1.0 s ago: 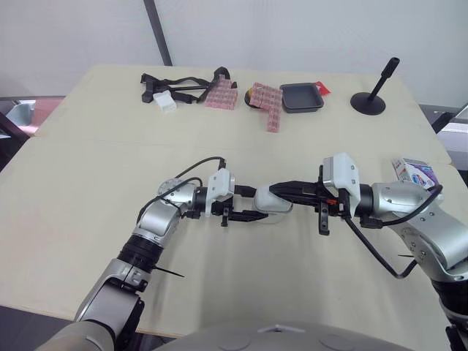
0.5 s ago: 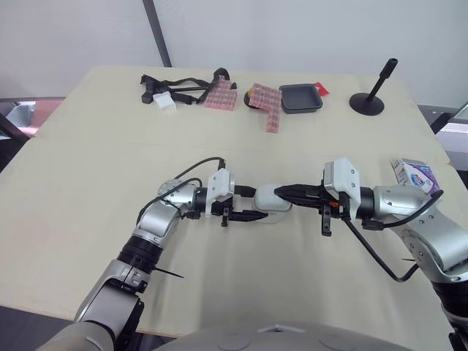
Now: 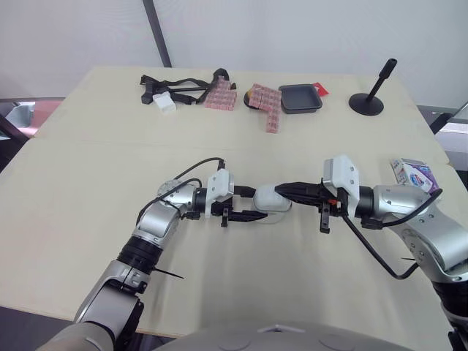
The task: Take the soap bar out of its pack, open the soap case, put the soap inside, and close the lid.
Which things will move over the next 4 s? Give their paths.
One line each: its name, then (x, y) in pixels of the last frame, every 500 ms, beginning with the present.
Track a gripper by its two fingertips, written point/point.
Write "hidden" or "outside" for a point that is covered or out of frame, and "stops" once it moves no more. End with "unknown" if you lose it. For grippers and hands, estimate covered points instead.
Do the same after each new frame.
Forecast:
white soap case: (272, 203) (272, 203) (270, 200) (261, 208) (252, 216) (248, 220) stops
left gripper: (268, 215)/(265, 194) (268, 215)/(265, 194) (266, 211)/(264, 191) (259, 214)/(257, 203) (253, 217)/(250, 216) (250, 218)/(247, 222) (251, 217)/(247, 221) (238, 210)/(232, 204) (220, 200)/(211, 179)
right gripper: (275, 188)/(275, 190) (276, 189)/(276, 191) (296, 174)/(291, 192) (298, 184)/(294, 210) (300, 194)/(297, 229) (300, 201)/(297, 241) (299, 202)/(296, 242) (302, 198)/(298, 236) (306, 195)/(299, 230)

